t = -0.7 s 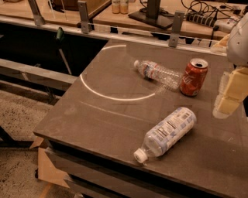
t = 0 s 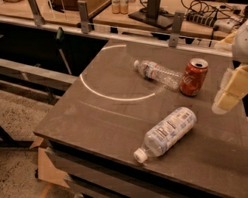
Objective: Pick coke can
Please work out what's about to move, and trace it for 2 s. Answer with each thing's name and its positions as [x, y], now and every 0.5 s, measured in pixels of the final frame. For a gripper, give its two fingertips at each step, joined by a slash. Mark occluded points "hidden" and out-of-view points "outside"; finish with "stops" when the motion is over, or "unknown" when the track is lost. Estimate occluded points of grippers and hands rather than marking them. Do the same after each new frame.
robot gripper: [217, 110]/[216, 46] [222, 95]/[238, 40] [215, 86]/[233, 43] [205, 82]/[220, 50] [198, 82]/[209, 58]

